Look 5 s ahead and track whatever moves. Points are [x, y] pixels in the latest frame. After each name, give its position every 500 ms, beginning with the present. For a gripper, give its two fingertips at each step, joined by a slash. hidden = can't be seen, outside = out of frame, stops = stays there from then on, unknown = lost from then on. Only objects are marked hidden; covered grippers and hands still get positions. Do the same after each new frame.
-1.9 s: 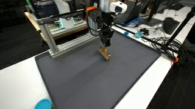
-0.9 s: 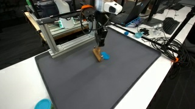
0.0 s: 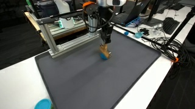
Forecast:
wooden roller: [105, 51] [104, 52] [105, 53] [106, 52] [107, 52] [110, 50] [109, 39] [110, 36] [109, 38] [108, 44] [109, 49]
gripper: [106, 39]/[104, 35] [106, 42]/[104, 38] [107, 42]/[105, 39] [109, 42]/[106, 38] [109, 42]/[106, 38] [113, 40]/[110, 37] [113, 25]/[110, 22] [117, 20]/[114, 17] [116, 25]/[113, 22] [115, 32]/[114, 29] [117, 37]/[115, 34]

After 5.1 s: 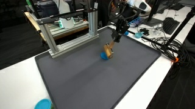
wooden roller: [109, 50] [109, 51] [108, 52] [108, 52] [107, 53] [107, 53] [106, 53] [105, 53] [104, 53] [101, 53] [98, 53]
gripper: [117, 38]/[115, 35] [117, 40]/[115, 37] [116, 41]/[115, 38] [116, 42]/[115, 38] [115, 42]/[114, 39] [116, 43]/[114, 39] [116, 43]/[114, 39] [115, 44]/[114, 40] [114, 44]/[113, 40] [113, 45]/[112, 41] [105, 46]/[105, 43]

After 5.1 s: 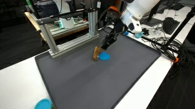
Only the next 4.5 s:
wooden roller: [97, 53] [102, 44] [107, 35] [105, 34] [95, 27] [90, 24] [88, 24] [87, 24] [86, 25] [85, 23]
gripper: [105, 45]/[106, 41] [108, 26]/[111, 22] [107, 20]/[111, 16] [104, 22]/[108, 19] [91, 13]/[97, 10] [85, 8]/[91, 6] [82, 11]/[88, 10] [81, 11]/[87, 10] [81, 10]/[86, 9] [79, 9]/[84, 7]

